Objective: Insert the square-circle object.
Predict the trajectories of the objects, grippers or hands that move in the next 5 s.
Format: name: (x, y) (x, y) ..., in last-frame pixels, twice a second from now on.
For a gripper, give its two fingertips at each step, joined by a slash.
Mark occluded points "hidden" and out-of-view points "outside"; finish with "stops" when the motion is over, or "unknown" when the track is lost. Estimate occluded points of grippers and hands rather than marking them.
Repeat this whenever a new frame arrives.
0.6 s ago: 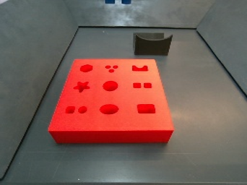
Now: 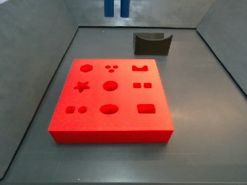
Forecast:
blue two-pronged square-circle peg: (117, 5) (115, 9) (113, 14) (108, 27) (97, 51) (88, 68) (80, 75) (72, 84) (69, 86) (70, 87) (74, 90)
gripper: outside outside outside (115, 38)/(90, 36) (105, 62)/(81, 62) (100, 74)/(78, 74) (92, 79)/(70, 79) (86, 88)/(65, 88) (80, 90)/(58, 90) (80, 90)/(59, 89) (85, 92)/(65, 92)

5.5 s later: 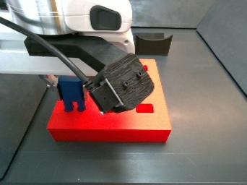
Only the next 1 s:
blue two-pronged square-circle peg: (73, 96) (78, 98) (79, 101)
red block with shaped holes: (110, 98) (115, 96) (115, 95)
gripper: (83, 98)/(63, 97) (88, 100)/(69, 100) (89, 104)/(71, 104)

